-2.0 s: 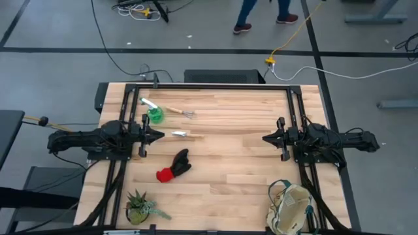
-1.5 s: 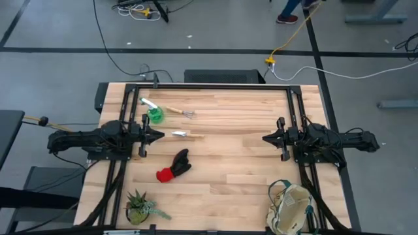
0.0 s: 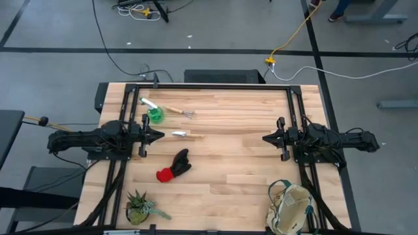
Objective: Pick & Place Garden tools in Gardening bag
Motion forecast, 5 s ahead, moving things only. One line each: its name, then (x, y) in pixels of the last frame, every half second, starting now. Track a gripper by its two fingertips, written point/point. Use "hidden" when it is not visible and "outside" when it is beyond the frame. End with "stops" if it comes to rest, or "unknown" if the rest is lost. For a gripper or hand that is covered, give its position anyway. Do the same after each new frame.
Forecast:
robot's left gripper: (165, 134)/(165, 136) (165, 134)/(165, 136) (165, 134)/(165, 136) (165, 134)/(165, 136) (165, 134)/(165, 136) (165, 134)/(165, 136) (164, 134)/(164, 135) (163, 132)/(163, 133) (157, 121)/(157, 123) (154, 116)/(154, 117) (156, 113)/(156, 114)

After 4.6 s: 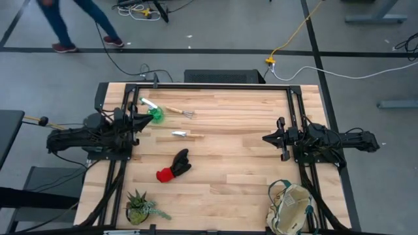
robot's left gripper: (154, 116)/(154, 117) (156, 111)/(157, 112) (158, 102)/(159, 103) (162, 99)/(162, 100) (164, 101)/(164, 103) (164, 103)/(165, 105) (161, 96)/(162, 97) (158, 92)/(159, 94) (154, 89)/(159, 97) (152, 90)/(160, 96) (154, 94)/(162, 95)

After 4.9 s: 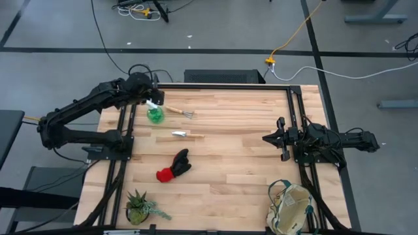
robot's left gripper: (152, 92)/(160, 94) (150, 94)/(158, 92) (141, 98)/(150, 95) (140, 106)/(149, 101) (142, 107)/(151, 105) (141, 95)/(151, 97) (142, 101)/(151, 104) (144, 108)/(152, 110) (146, 113)/(154, 116) (148, 114)/(156, 117) (146, 110)/(154, 113)

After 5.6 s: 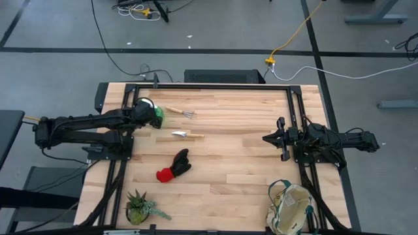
robot's left gripper: (147, 113)/(155, 115) (150, 111)/(158, 113) (150, 110)/(158, 113) (151, 109)/(156, 111) (153, 110)/(155, 111) (152, 110)/(160, 113) (149, 107)/(160, 110) (150, 105)/(161, 107) (149, 103)/(161, 105) (150, 102)/(162, 103) (153, 102)/(158, 103)

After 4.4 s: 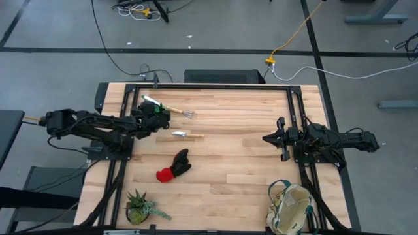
green spray bottle: (157, 109) (157, 109) (158, 109) (158, 109) (162, 108) (173, 107) (186, 109) (197, 110) (206, 109) (219, 117) (227, 131)
robot's left gripper: (150, 102)/(162, 104) (152, 102)/(159, 103) (153, 103)/(161, 104) (153, 103)/(159, 103) (154, 102)/(160, 103) (171, 100)/(176, 102) (184, 105)/(187, 109) (192, 101)/(195, 107) (199, 99)/(201, 105) (221, 110)/(222, 117) (228, 122)/(228, 129)

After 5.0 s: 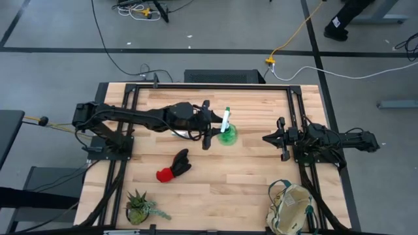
green spray bottle: (227, 131) (222, 131) (220, 129) (217, 124) (216, 123) stops
robot's left gripper: (228, 122)/(228, 129) (224, 123)/(225, 130) (224, 121)/(225, 127) (219, 114)/(220, 121) stops
robot's right gripper: (263, 139)/(262, 138) (263, 139)/(262, 138) (263, 139)/(262, 138) (265, 136)/(264, 135) (269, 126)/(269, 125) (269, 120)/(269, 119) (265, 112)/(265, 111) (259, 106)/(259, 104) (253, 107)/(253, 106) (251, 101)/(251, 99) (243, 99)/(246, 93)

